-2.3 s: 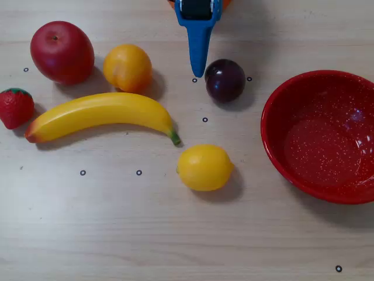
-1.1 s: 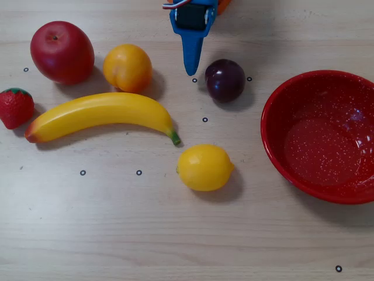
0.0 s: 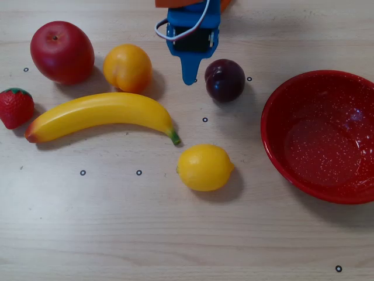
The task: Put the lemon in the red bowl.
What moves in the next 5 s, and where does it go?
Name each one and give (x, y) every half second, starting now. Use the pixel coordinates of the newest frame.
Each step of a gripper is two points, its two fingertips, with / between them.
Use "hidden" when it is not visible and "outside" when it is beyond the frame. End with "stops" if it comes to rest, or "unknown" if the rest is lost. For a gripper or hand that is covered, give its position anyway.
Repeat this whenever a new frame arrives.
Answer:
blue robot gripper: (188, 83)/(190, 69) (187, 125)/(191, 88) (196, 170)/(200, 110) (205, 200)/(207, 128) (207, 216)/(207, 139) (210, 226)/(209, 146) (210, 228)/(209, 147) (209, 228)/(208, 147) (206, 219)/(207, 148) (203, 204)/(206, 149) (201, 203)/(205, 150)

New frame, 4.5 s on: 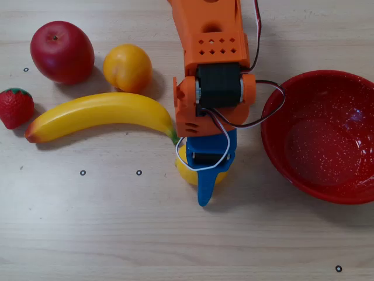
yellow lemon: (203, 163) (203, 166) (204, 160) (203, 119) (244, 66) (318, 64) (341, 97) (342, 134) (345, 162) (354, 159) (336, 160)
blue robot gripper: (203, 204)/(206, 149) (201, 203)/(205, 150) (200, 194)/(204, 144) (199, 154)/(204, 107) (245, 102)/(241, 59) (336, 96)/(305, 59) (367, 124)/(325, 95) (361, 131)/(327, 106) (339, 117)/(317, 98) (270, 59)/(267, 53) (214, 63)/(214, 57)

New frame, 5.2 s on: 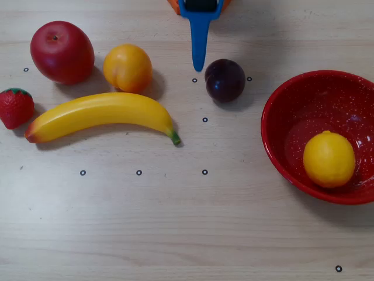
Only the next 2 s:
yellow lemon: (329, 159) (341, 157) (354, 159) stops
blue robot gripper: (199, 70)/(199, 64) (194, 79)/(195, 73) (195, 76)/(195, 71) (192, 76)/(192, 71) (190, 76)/(191, 71)

